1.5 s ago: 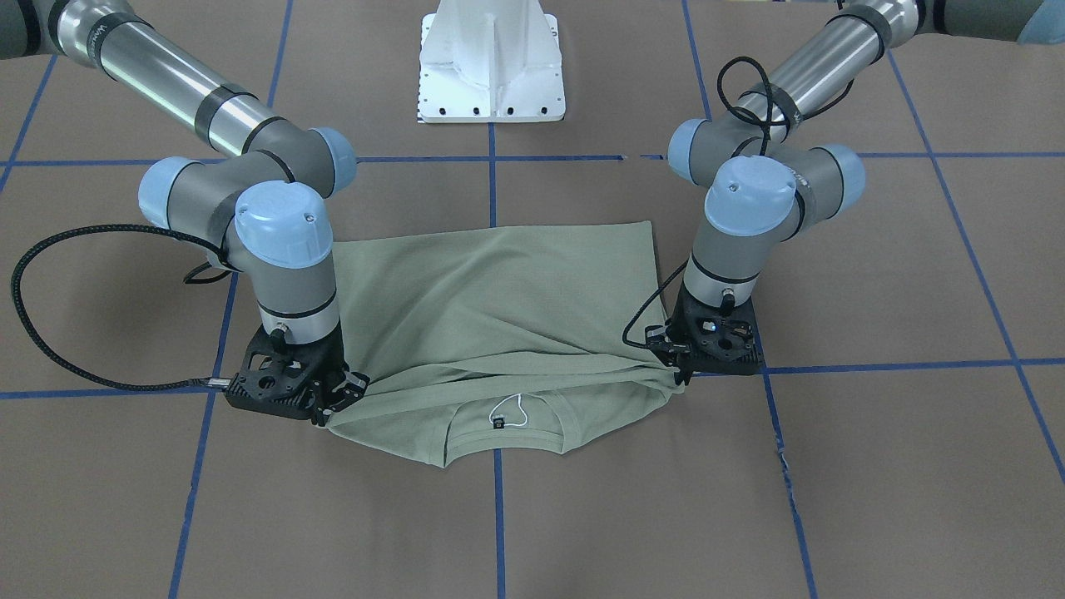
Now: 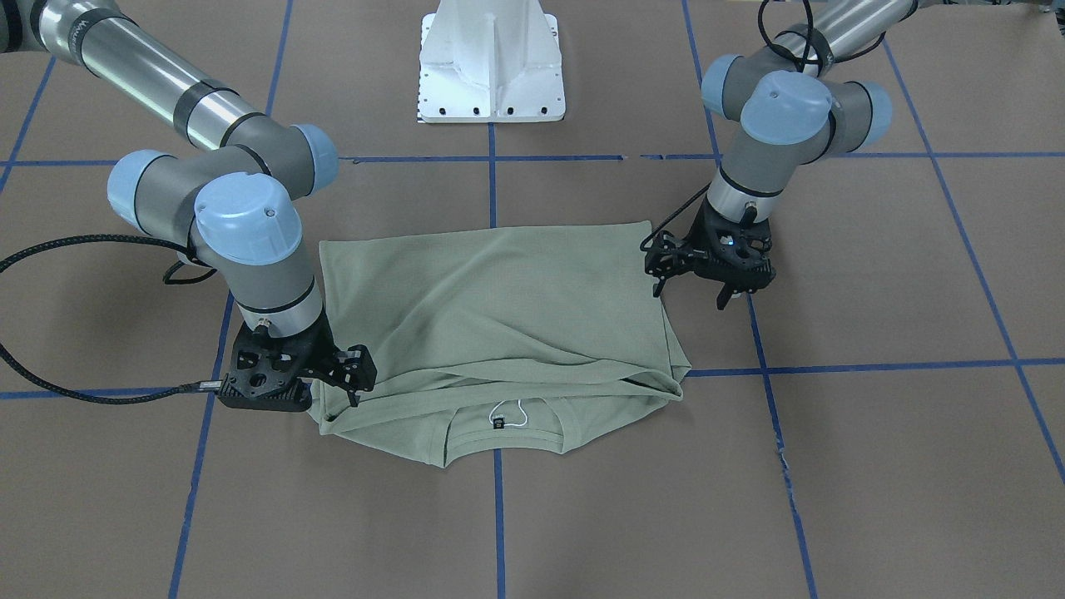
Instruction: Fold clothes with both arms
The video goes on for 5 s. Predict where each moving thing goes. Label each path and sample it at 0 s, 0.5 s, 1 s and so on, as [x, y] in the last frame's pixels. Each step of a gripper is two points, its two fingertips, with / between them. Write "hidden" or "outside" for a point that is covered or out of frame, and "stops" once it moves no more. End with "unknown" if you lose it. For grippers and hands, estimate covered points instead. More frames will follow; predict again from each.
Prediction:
light green T-shirt: [499, 336] [499, 336] [499, 336] [501, 336] [508, 334] [516, 332] [540, 354] [570, 384] [600, 415] [609, 424] [609, 424]
robot's left gripper: [715, 308]/[657, 296] [688, 257]/[637, 243] [663, 244]/[631, 234] [653, 240]/[629, 233] [640, 234]/[633, 232] [662, 235]/[661, 234] [760, 329]/[759, 329] [784, 472]/[782, 472] [801, 526]/[795, 524] [834, 485]/[774, 461] [832, 466]/[765, 441]
robot's right gripper: [354, 402]/[287, 398] [352, 400]/[284, 396] [351, 398]/[283, 394] [350, 398]/[282, 393] [349, 398]/[281, 393] [348, 398]/[280, 393] [351, 396]/[283, 392] [356, 390]/[288, 387] [376, 380]/[309, 379] [453, 397]/[391, 396] [475, 390]/[437, 389]

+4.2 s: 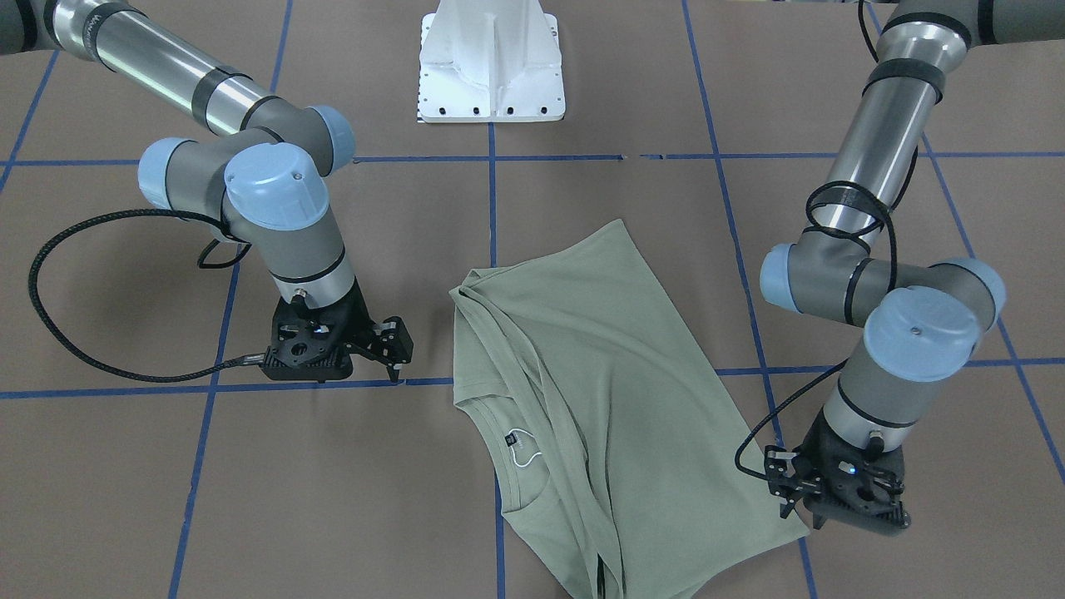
light green T-shirt: [609, 424] [609, 424] [609, 424] [609, 424] [606, 423] [598, 419] [576, 408] [548, 396] [521, 383] [513, 379] [513, 379]
robot's left gripper: [811, 520]/[784, 511] [838, 475]/[771, 449] [829, 465]/[762, 440] [828, 465]/[762, 439] [829, 465]/[762, 440] [827, 464]/[761, 439] [822, 461]/[757, 436] stops
robot's right gripper: [395, 379]/[329, 380] [468, 399]/[411, 397] [476, 386]/[442, 385] [475, 382]/[446, 381] [466, 382]/[454, 382] [445, 369]/[445, 369] [404, 304]/[404, 304] [383, 272]/[382, 272] [427, 269]/[393, 270] [482, 284]/[436, 284] [477, 284]/[445, 285]

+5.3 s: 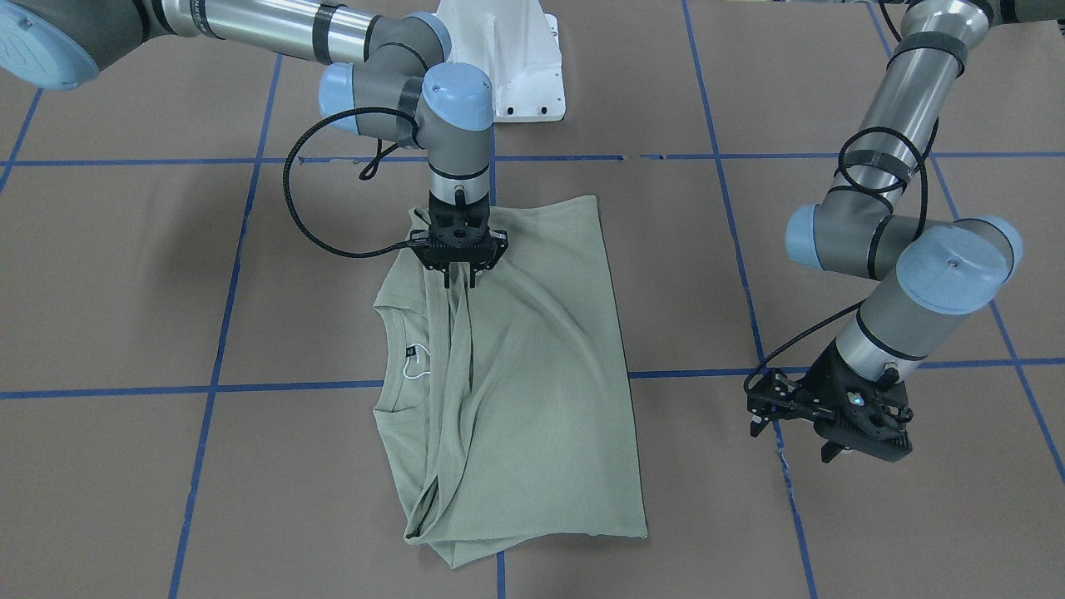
robot's left gripper: [819, 456]/[754, 432] [818, 456]/[753, 432] [818, 456]/[753, 432] [817, 455]/[752, 431] [809, 451]/[745, 428] [725, 351]/[669, 332] [646, 248]/[598, 237] [611, 218]/[567, 211] [601, 213]/[565, 209] [595, 208]/[559, 203] [586, 208]/[563, 205]
robot's right gripper: [472, 285]/[448, 285] [458, 287]/[457, 287] [422, 292]/[422, 292] [397, 291]/[397, 291] [423, 297]/[383, 298] [424, 280]/[367, 282] [419, 240]/[368, 238] stops

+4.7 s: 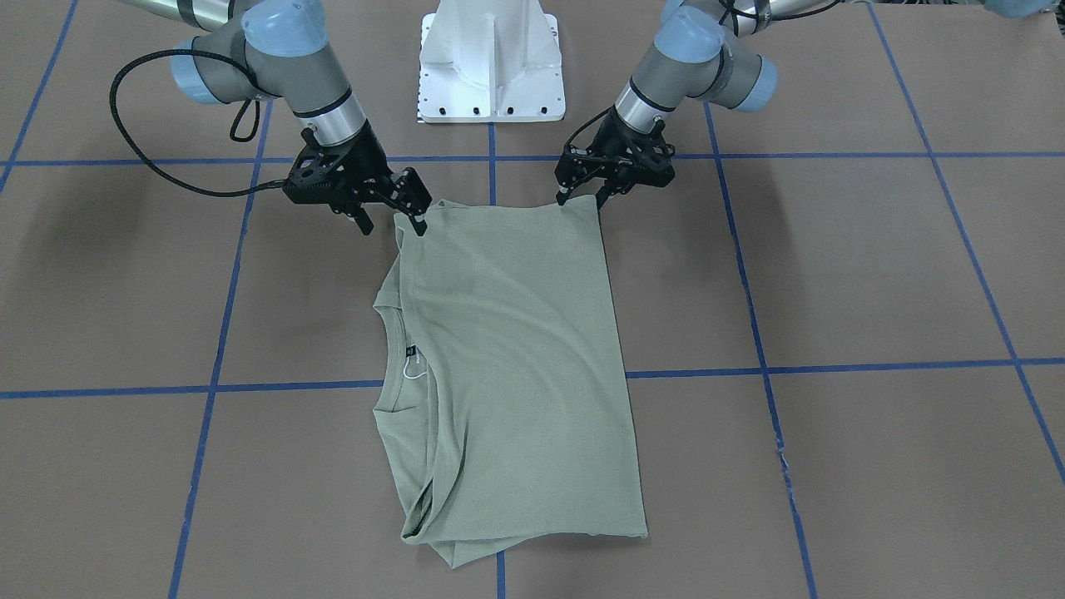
light green T-shirt: [513, 379] [513, 379] [513, 379] [513, 379] [513, 379] [513, 379] [513, 378] [513, 376] [506, 310] [502, 278] [504, 320]
robot's left gripper: [593, 208]/[559, 203] [578, 207]/[567, 205] [571, 203]/[569, 202] [571, 202]/[569, 201] [569, 200]/[567, 199] [569, 199]/[567, 199] [570, 200]/[568, 199] [566, 191]/[564, 191] [558, 118]/[556, 118] [566, 115]/[564, 114] [583, 239]/[581, 238]
robot's right gripper: [422, 234]/[372, 234] [424, 235]/[376, 233] [437, 234]/[393, 218] [442, 229]/[401, 210] [440, 234]/[400, 216] [444, 237]/[406, 220] [447, 238]/[423, 225] [444, 227]/[442, 225] [430, 153]/[426, 151] [427, 160]/[424, 158] [447, 253]/[443, 251]

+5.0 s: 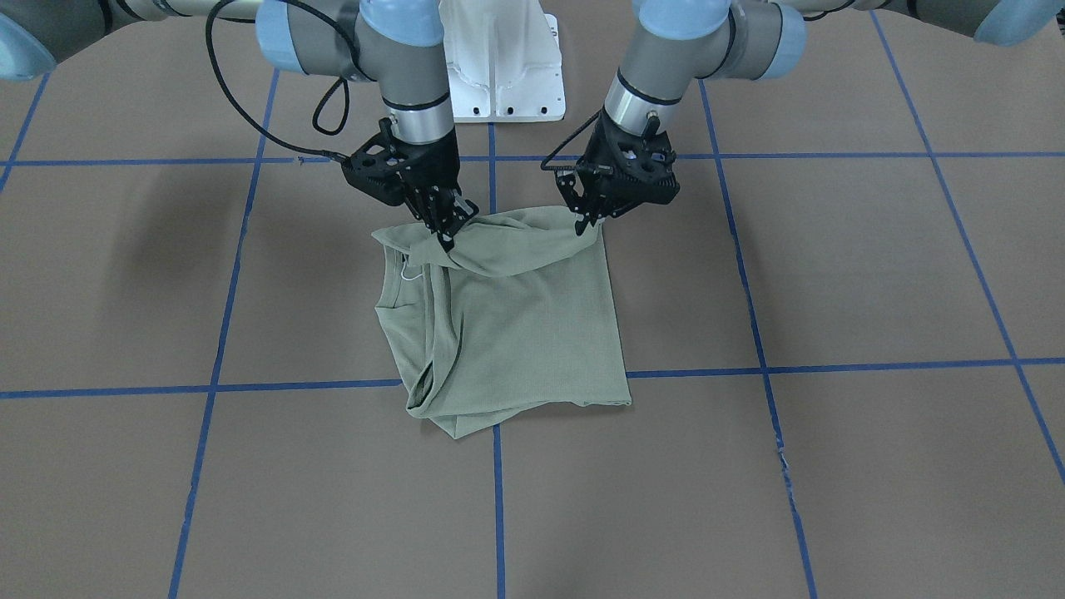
light green T-shirt: [504, 319] [506, 329] [509, 339] [509, 341] [509, 341] [509, 341] [509, 341] [493, 362] [478, 379] stops
robot's left gripper: [583, 236]/[581, 236] [611, 329]/[608, 329] [626, 361]/[624, 361] [623, 370]/[616, 369] [667, 372]/[611, 359] [681, 372]/[620, 356] [682, 372]/[621, 356] [681, 372]/[620, 356] [680, 371]/[619, 355] [657, 381]/[596, 375] [641, 411]/[581, 413]
robot's right gripper: [446, 251]/[442, 249] [454, 320]/[450, 317] [451, 347]/[448, 344] [451, 361]/[444, 358] [490, 352]/[442, 337] [510, 315]/[452, 304] [498, 307]/[440, 299] [449, 387]/[391, 371] [364, 488]/[303, 459] [371, 467]/[303, 447] [364, 443]/[295, 431]

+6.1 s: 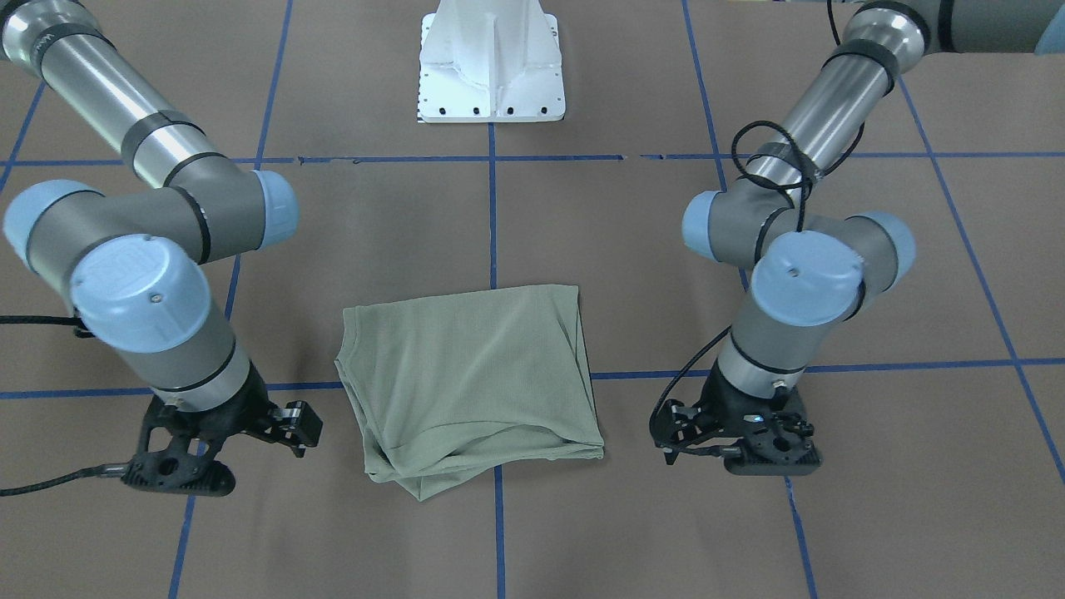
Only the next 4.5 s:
robot's left gripper: [737, 460]/[669, 460] [921, 389]/[843, 368] outside outside outside outside outside stops
robot's right gripper: [303, 449]/[228, 444] [42, 443]/outside outside outside outside outside outside outside outside outside

